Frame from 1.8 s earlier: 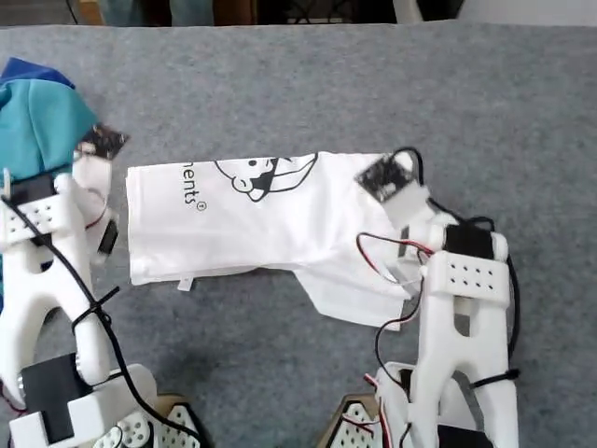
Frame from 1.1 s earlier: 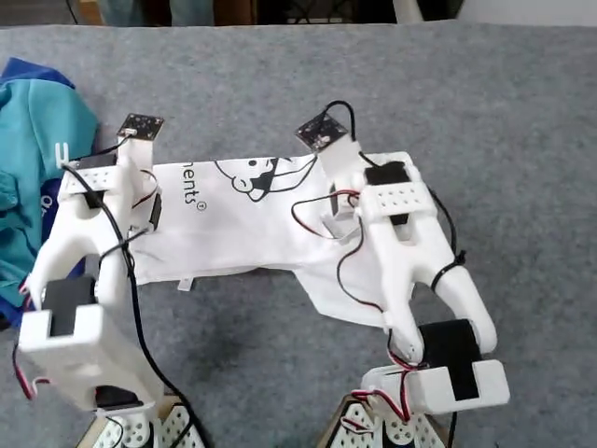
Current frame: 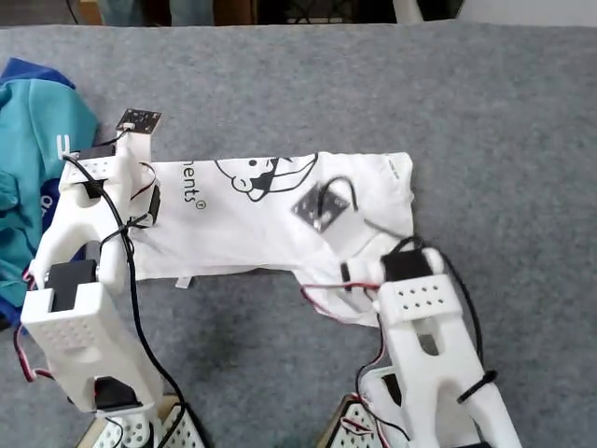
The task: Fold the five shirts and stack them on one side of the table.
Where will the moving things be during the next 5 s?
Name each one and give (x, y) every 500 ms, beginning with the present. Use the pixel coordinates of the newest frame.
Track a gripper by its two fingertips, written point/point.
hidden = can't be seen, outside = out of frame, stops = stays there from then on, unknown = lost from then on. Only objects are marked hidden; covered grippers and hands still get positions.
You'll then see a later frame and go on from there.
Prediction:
left gripper: (140, 215)/(147, 217) (140, 215)/(147, 217) (140, 215)/(147, 217) (125, 189)/(133, 189) (142, 183)/(150, 184) (152, 180)/(160, 181) (154, 185)/(162, 187) (155, 194)/(164, 196) (157, 209)/(165, 210) (158, 223)/(166, 225) (157, 221)/(164, 223)
right gripper: (359, 298)/(353, 304) (333, 288)/(326, 295) (325, 302)/(318, 309) (386, 215)/(380, 221) (394, 188)/(387, 194) (401, 169)/(395, 174) (409, 154)/(402, 159) (414, 145)/(407, 150) (416, 145)/(409, 149) (418, 144)/(411, 149) (422, 137)/(415, 142)

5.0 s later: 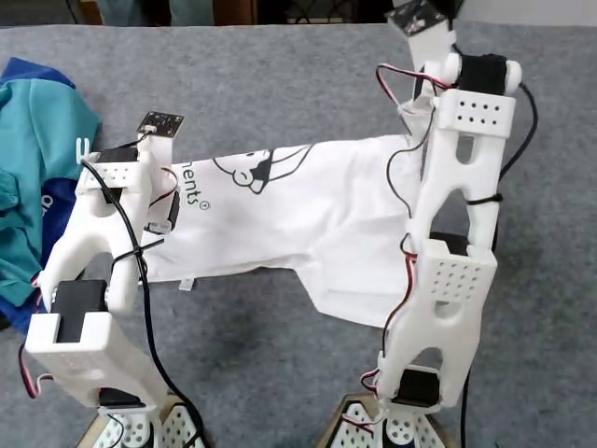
left gripper: (157, 221)/(164, 223) (160, 226)/(168, 228) (162, 227)/(170, 229) (131, 229)/(139, 230) (112, 238)/(122, 238) (136, 245)/(163, 257) (148, 240)/(174, 250) (151, 250)/(178, 260) (154, 259)/(182, 270) (157, 259)/(173, 266) (159, 259)/(168, 263)
right gripper: (422, 137)/(415, 142) (434, 119)/(427, 123) (453, 118)/(446, 121) (433, 187)/(426, 192) (420, 246)/(412, 253) (414, 254)/(397, 259) (425, 256)/(403, 260) (429, 256)/(406, 259) (432, 256)/(409, 258) (430, 257)/(408, 259) (424, 259)/(408, 261)

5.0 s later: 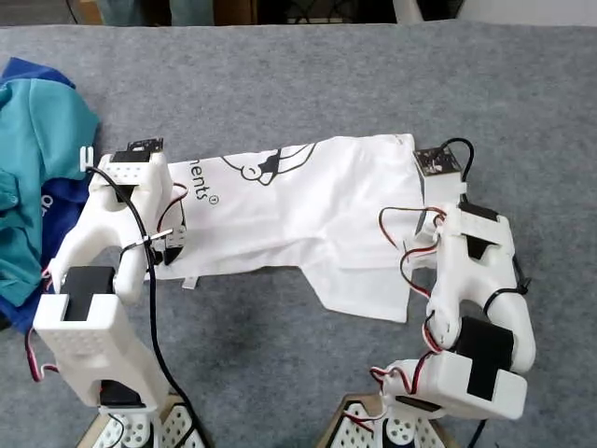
white printed T-shirt: (293, 218) (292, 219) (289, 220) (284, 224) (282, 226) stops
left gripper: (159, 259)/(168, 263) (157, 251)/(165, 255) (141, 232)/(148, 234) (123, 234)/(130, 236) (118, 242)/(125, 245) (118, 251)/(125, 254) stops
right gripper: (424, 259)/(408, 261) (417, 262)/(409, 266) (417, 258)/(410, 262) (415, 269)/(408, 273) (418, 282)/(411, 287) (426, 296)/(410, 308) (396, 284)/(375, 298) (389, 288)/(367, 300) (382, 291)/(365, 301) (378, 293)/(368, 300) (377, 294)/(369, 300)

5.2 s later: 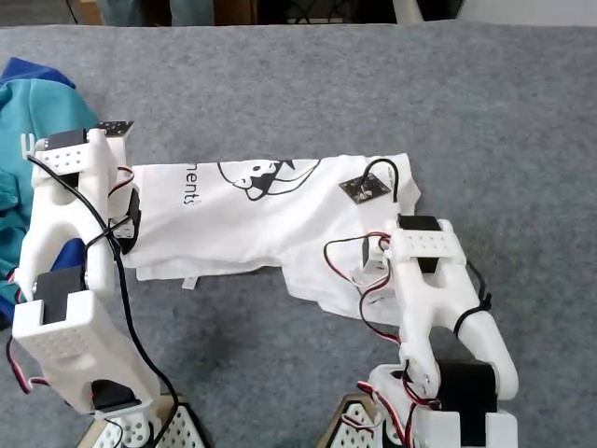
left gripper: (118, 251)/(125, 254) (118, 251)/(125, 254) (118, 251)/(125, 254) (118, 251)/(125, 254) (118, 250)/(125, 254) (118, 250)/(125, 254) (132, 247)/(139, 251) (138, 249)/(145, 253) (140, 259)/(147, 263) stops
right gripper: (377, 294)/(369, 300) (389, 289)/(382, 294) (401, 286)/(391, 292) (410, 288)/(397, 297) (419, 291)/(403, 304) (414, 296)/(397, 311) (411, 297)/(394, 313) (400, 300)/(383, 322) (395, 305)/(380, 320) (388, 315)/(381, 321) (404, 311)/(397, 317)

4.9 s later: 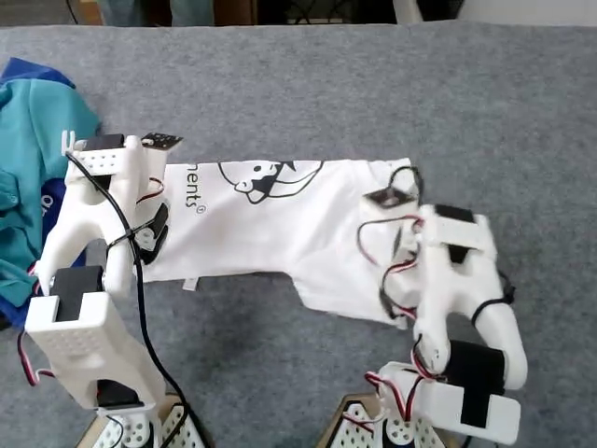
white printed T-shirt: (286, 231) (292, 229) (294, 228) (294, 225) (295, 224) (295, 226) (295, 227) (296, 226) (297, 225) stops
left gripper: (140, 259)/(147, 263) (148, 254)/(154, 259) (149, 253)/(156, 258) (149, 254)/(156, 258) (149, 254)/(156, 259) (141, 253)/(162, 268) (143, 204)/(156, 210) (151, 183)/(160, 185) (159, 172)/(167, 172) (157, 179)/(165, 180) (155, 159)/(163, 160)
right gripper: (401, 313)/(394, 318) (416, 306)/(408, 311) (420, 300)/(412, 305) (423, 286)/(415, 292) (424, 281)/(416, 288) (433, 264)/(418, 281) (405, 209)/(391, 220) (405, 186)/(394, 193) (415, 173)/(407, 178) (421, 172)/(413, 177) (435, 162)/(428, 167)

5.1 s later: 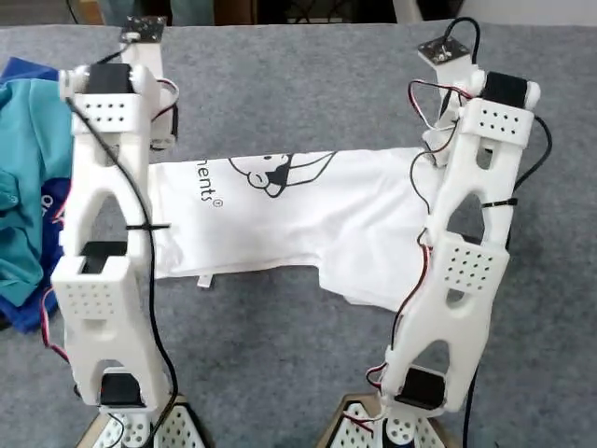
left gripper: (155, 154)/(163, 154) (131, 166)/(139, 166) (129, 178)/(137, 178) (186, 177)/(194, 178) (281, 178)/(289, 181) (297, 181)/(305, 185) (278, 145)/(286, 148) (211, 119)/(219, 120) (160, 156)/(169, 156) (137, 220)/(145, 220) (138, 221)/(146, 221)
right gripper: (438, 160)/(431, 164) (438, 166)/(430, 170) (437, 157)/(429, 162) (435, 158)/(427, 163) (432, 162)/(424, 167) (451, 143)/(442, 147) (483, 126)/(472, 130) (467, 161)/(459, 167) (429, 225)/(424, 233) (391, 293)/(388, 302) (382, 308)/(380, 317)

